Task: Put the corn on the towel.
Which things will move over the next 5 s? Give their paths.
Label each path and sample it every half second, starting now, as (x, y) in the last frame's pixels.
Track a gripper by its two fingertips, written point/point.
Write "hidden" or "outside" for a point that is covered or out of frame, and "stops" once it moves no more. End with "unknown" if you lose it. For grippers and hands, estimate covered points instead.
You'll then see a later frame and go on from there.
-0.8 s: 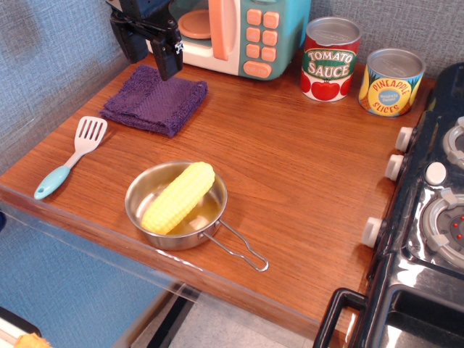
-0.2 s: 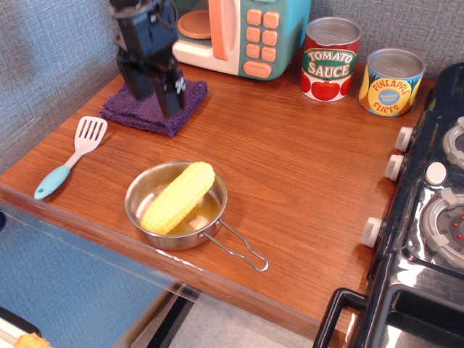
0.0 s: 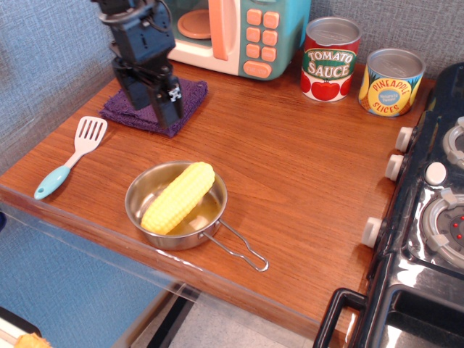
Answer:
yellow corn cob: (178, 198) (178, 198) (178, 198) (178, 198) (176, 195) (186, 141) (181, 76) (165, 58) (153, 73) (158, 85) (160, 86)
black robot gripper: (141, 107)/(170, 125) (118, 143)/(148, 168) (145, 169)/(174, 201) (158, 189)/(189, 224) (163, 189)/(191, 218) (173, 137)/(202, 162) (169, 76)/(198, 92) (154, 59)/(182, 70) (139, 67)/(169, 79) (138, 80)/(173, 94) (128, 65)/(166, 81)

